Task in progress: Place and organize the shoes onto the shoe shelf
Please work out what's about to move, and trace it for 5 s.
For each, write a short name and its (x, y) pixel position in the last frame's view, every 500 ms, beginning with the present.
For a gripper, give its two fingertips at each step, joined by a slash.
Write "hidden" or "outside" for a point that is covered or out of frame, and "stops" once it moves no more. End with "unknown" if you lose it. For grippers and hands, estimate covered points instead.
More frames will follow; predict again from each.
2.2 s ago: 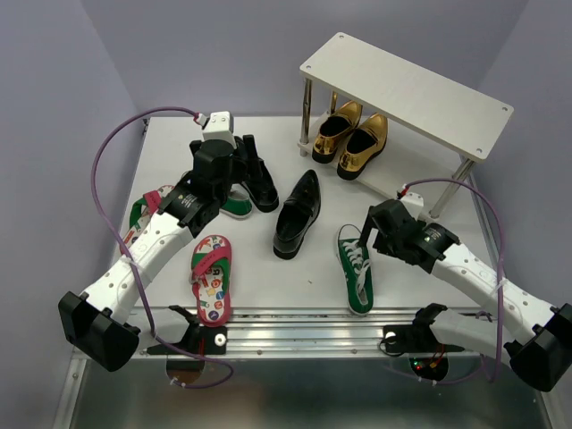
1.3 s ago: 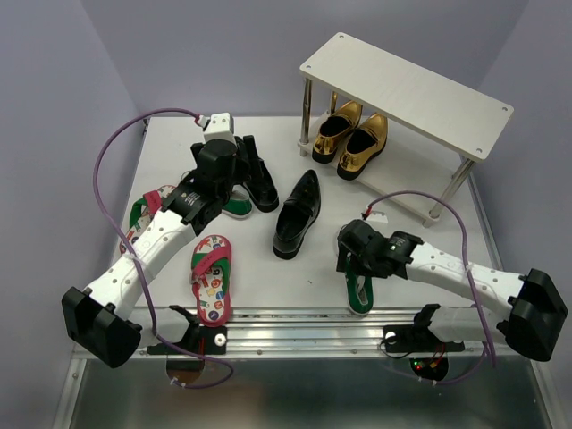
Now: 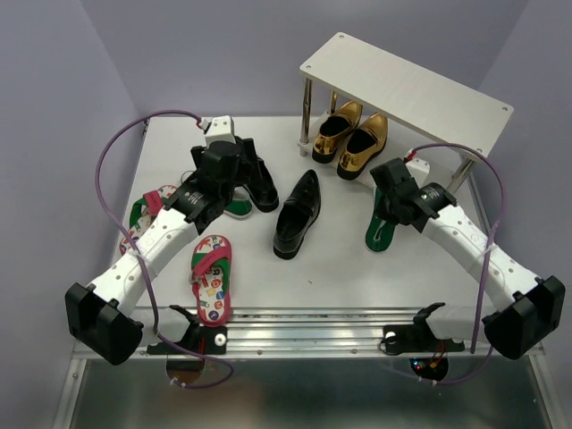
green sneaker: (385, 211) (400, 189) (401, 187) (397, 212) (386, 225) (382, 228) (382, 228) (386, 206) (400, 187) (414, 176) (420, 172)
robot's left gripper: (220, 166)/(252, 162) (211, 166)/(244, 163) (204, 168)/(238, 164) (205, 172)/(238, 168) (212, 174)/(245, 171) (214, 175)/(247, 172) stops
robot's right gripper: (383, 212)/(383, 212) (397, 190)/(397, 190) (398, 183)/(398, 183) (397, 218)/(397, 218) (373, 233)/(385, 238) (357, 250)/(380, 260) (369, 260)/(378, 264) (379, 252)/(379, 252) (383, 232)/(383, 232) (404, 210)/(405, 210) (416, 204)/(417, 204)

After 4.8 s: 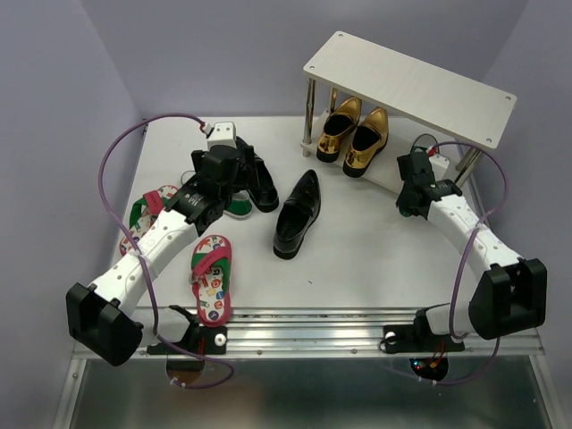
green sneaker: (218, 196) (218, 196) (218, 196) (218, 196) (218, 196) (218, 196) (217, 196) (217, 195) (224, 165) (317, 205) (352, 239)
robot's left gripper: (218, 172)/(250, 170) (216, 172)/(249, 170) (217, 175)/(249, 172) (208, 176)/(240, 170) (208, 191)/(234, 181) (225, 203)/(248, 191) (231, 207)/(243, 199) (231, 205)/(231, 205) (225, 182)/(225, 182) (314, 232)/(314, 232) (345, 257)/(345, 257)
robot's right gripper: (410, 206)/(411, 206) (417, 201)/(418, 201) (418, 197)/(422, 199) (405, 184)/(431, 196) (405, 184)/(433, 198) (401, 188)/(429, 202) (400, 189)/(429, 202) (401, 191)/(430, 205) (400, 191)/(429, 205) (416, 180)/(445, 196) (423, 185)/(453, 203)

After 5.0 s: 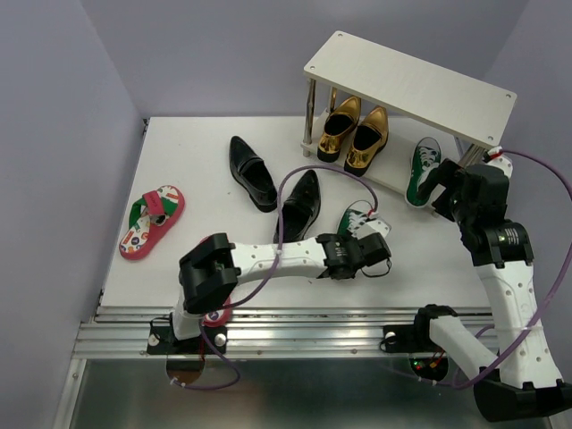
green sneaker: (352, 239) (352, 239) (352, 239) (352, 239) (352, 238) (357, 233) (363, 223) (384, 203) (396, 181) (397, 168) (397, 164)
robot's left gripper: (345, 257)/(345, 257) (337, 228)/(362, 243) (236, 175)/(264, 172) (221, 179)/(247, 172) (219, 178)/(245, 171) (219, 178)/(245, 171) (221, 175)/(247, 169) (220, 174)/(246, 168) (219, 173)/(245, 167) stops
robot's right gripper: (423, 185)/(453, 203) (423, 194)/(453, 211) (394, 221)/(423, 234) (334, 260)/(363, 264) (337, 264)/(352, 266) (351, 263)/(351, 263) (361, 249)/(361, 249) (377, 231)/(377, 231) (391, 207)/(391, 207) (395, 190)/(395, 190) (394, 188)/(394, 188)

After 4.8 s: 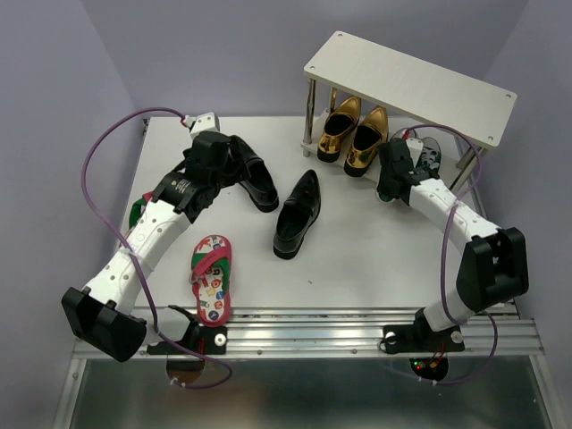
black loafer: (298, 215) (298, 215) (298, 215) (298, 215) (298, 215) (298, 215) (298, 215) (298, 215) (298, 215) (319, 226) (334, 235)
robot's left gripper: (217, 173)/(243, 166) (216, 174)/(242, 167) (215, 173)/(241, 166) (216, 173)/(242, 166) (215, 175)/(241, 168) (214, 174)/(240, 167) (213, 177)/(239, 169) (221, 188)/(247, 182) (261, 220)/(282, 220) (289, 235)/(289, 235) (313, 246)/(327, 247)
robot's right gripper: (391, 188)/(391, 188) (394, 185)/(394, 185) (400, 184)/(400, 184) (396, 184)/(396, 184) (396, 185)/(396, 185) (397, 182)/(397, 182) (390, 175)/(409, 183) (393, 165)/(417, 177) (393, 194)/(419, 206) (379, 200)/(405, 210) (353, 213)/(380, 221)

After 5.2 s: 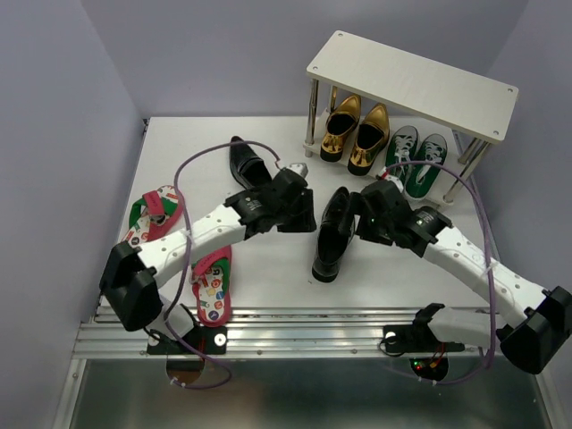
black loafer: (333, 235) (333, 235) (318, 235) (299, 159) (326, 76) (399, 59) (446, 63) (469, 69) (479, 76) (484, 78) (492, 68)
robot's left gripper: (300, 225)/(315, 225) (241, 185)/(255, 182) (237, 184)/(252, 181) (208, 162)/(223, 157) (201, 163)/(216, 158) (203, 168)/(217, 164) (207, 173)/(222, 169) stops
robot's right gripper: (341, 226)/(368, 233) (332, 257)/(348, 262) (339, 254)/(339, 254) (330, 187)/(330, 187) (358, 112)/(358, 112) (428, 100)/(428, 100) (464, 111)/(464, 111) (483, 113)/(483, 113) (489, 123)/(489, 123) (492, 124)/(492, 124) (501, 115)/(501, 115)

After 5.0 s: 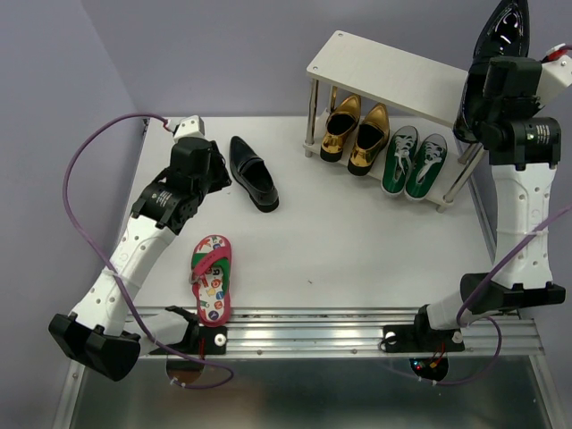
black loafer: (492, 68) (498, 77) (496, 80) (490, 98) stops
black loafer: (254, 175) (254, 175) (254, 175) (254, 175) (254, 175) (254, 175) (254, 175) (257, 175) (277, 182) (301, 215) (309, 224)
robot's left gripper: (212, 174)/(226, 170) (212, 174)/(227, 171) (213, 175)/(227, 171) (213, 175)/(227, 171) (215, 174)/(229, 170) (225, 188)/(242, 183) (239, 194)/(260, 184) (248, 196)/(264, 186) (256, 197)/(256, 197) (283, 235)/(290, 234) (266, 211)/(285, 204)
robot's right gripper: (501, 115)/(501, 115) (506, 123)/(506, 123) (508, 121)/(511, 124) (511, 76)/(540, 106) (464, 69)/(501, 83) (393, 91)/(419, 88) (295, 160)/(322, 150) (309, 180)/(336, 174) (312, 186)/(341, 182) (312, 210)/(344, 210) (323, 217)/(354, 223)

